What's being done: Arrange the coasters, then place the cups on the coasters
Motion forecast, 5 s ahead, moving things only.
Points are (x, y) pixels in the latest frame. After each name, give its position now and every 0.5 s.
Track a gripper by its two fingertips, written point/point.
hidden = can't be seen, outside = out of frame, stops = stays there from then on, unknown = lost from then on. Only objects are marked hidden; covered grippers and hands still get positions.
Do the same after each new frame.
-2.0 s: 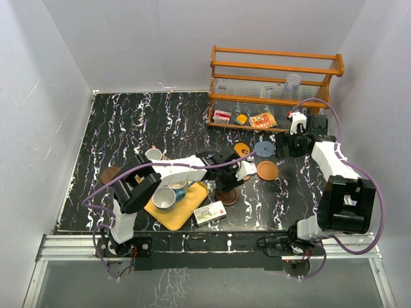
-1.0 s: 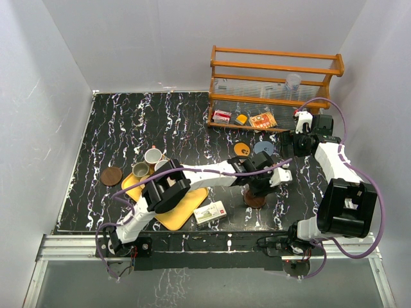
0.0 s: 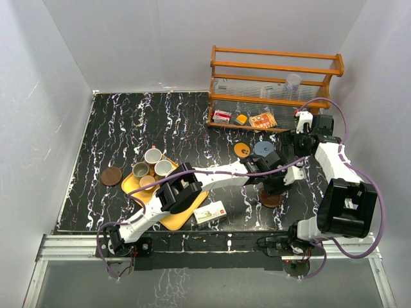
dark brown wooden coaster: (111, 176) (111, 176) (111, 176) (111, 176) (111, 176) (111, 176) (111, 176) (115, 172) (130, 160) (154, 142) (177, 148)
robot's left gripper: (278, 186)/(279, 192) (276, 184)/(278, 193) (261, 184)/(263, 200) (212, 129)/(221, 146) (125, 128)/(141, 135) (100, 169)/(117, 170) (103, 172)/(114, 173) (107, 168)/(115, 168) (121, 152)/(128, 153) (149, 131)/(155, 133) (183, 130)/(188, 133)

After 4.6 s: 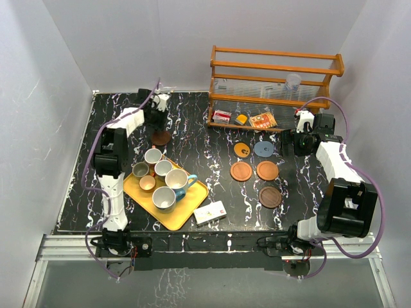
dark brown wooden coaster: (161, 137) (182, 152) (204, 166) (214, 178) (227, 192) (239, 200) (241, 199) (242, 199) (242, 195) (242, 192) (242, 191)
robot's left gripper: (157, 128)/(163, 131) (191, 135)/(196, 139) (210, 157)/(214, 162) (222, 172)/(225, 178) (237, 184)/(238, 190) (247, 188)/(248, 194) (248, 188)/(250, 194) (249, 186)/(251, 192) (249, 183)/(250, 189) (247, 176)/(248, 182) (248, 178)/(249, 184)

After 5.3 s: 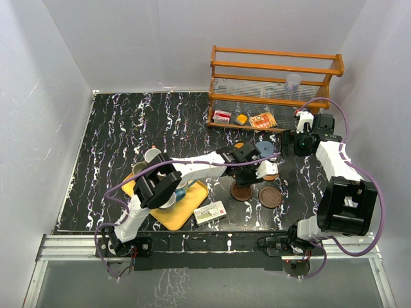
robot's left gripper: (248, 179)/(249, 185) (250, 187)/(250, 193) (249, 189)/(249, 195) (249, 192)/(249, 199) (250, 197)/(250, 203) (248, 192)/(249, 198) (244, 183)/(245, 189) (243, 182)/(244, 187) (243, 181)/(244, 187) (243, 181)/(244, 187) (240, 179)/(241, 184)

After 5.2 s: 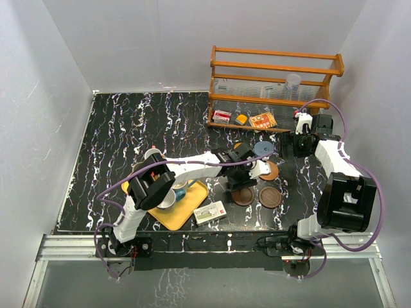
light blue mug with cream interior: (179, 182) (179, 182) (179, 182) (179, 182) (179, 182) (179, 182) (180, 182) (182, 183) (187, 179) (195, 164) (203, 156)
robot's left gripper: (238, 177)/(241, 188) (231, 158)/(237, 175) (190, 131)/(201, 146) (173, 152)/(179, 162) (170, 166)/(174, 171) (171, 167)/(175, 171) (174, 170)/(176, 173) (177, 173)/(179, 176) (180, 177)/(181, 177) (189, 157)/(189, 157) (200, 146)/(200, 147)
robot's right gripper: (280, 155)/(299, 153) (280, 150)/(300, 147) (270, 139)/(288, 133) (256, 149)/(272, 140) (256, 150)/(272, 141) (256, 150)/(271, 141) (256, 150)/(271, 142) (256, 151)/(271, 142) (255, 151)/(271, 142) (243, 151)/(255, 139) (222, 160)/(227, 144)

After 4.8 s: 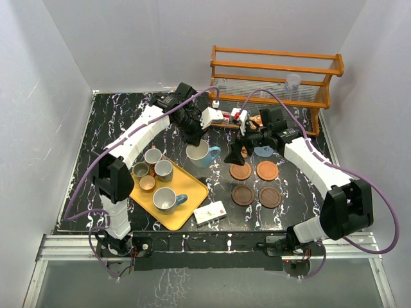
light blue mug with cream interior: (201, 154) (207, 158) (209, 158) (209, 158) (225, 152) (252, 142) (259, 140) (261, 140) stops
robot's left gripper: (199, 145)/(199, 145) (205, 149)/(205, 149) (207, 149)/(207, 149) (207, 148)/(207, 148) (207, 135)/(210, 144) (193, 118)/(202, 133) (194, 121)/(203, 137) stops
robot's right gripper: (224, 160)/(230, 144) (218, 158)/(221, 146) (218, 157)/(219, 150) (219, 155)/(219, 154) (233, 149)/(234, 148) (262, 140)/(263, 139) (269, 139)/(269, 138) (269, 138)/(269, 137) stops

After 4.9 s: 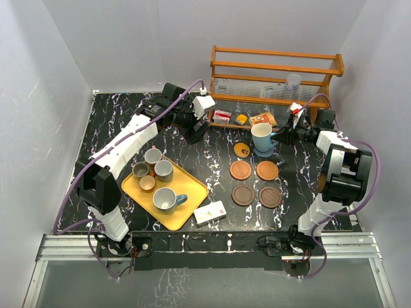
robot's left gripper: (194, 123)/(202, 139) (194, 124)/(202, 139) (194, 124)/(203, 140) (193, 126)/(202, 142) (193, 127)/(202, 143) (193, 127)/(202, 143) (193, 128)/(201, 144) (185, 134)/(193, 151) (161, 167)/(169, 182) (156, 191)/(159, 197) (165, 193)/(165, 193)
robot's right gripper: (271, 136)/(272, 135) (273, 140)/(273, 138) (272, 148)/(274, 146) (275, 147)/(275, 145) (275, 146)/(276, 145) (276, 147)/(277, 146) (277, 149)/(278, 147) (279, 148)/(284, 141) (282, 141)/(291, 133) (259, 139)/(269, 131) (252, 142)/(261, 135)

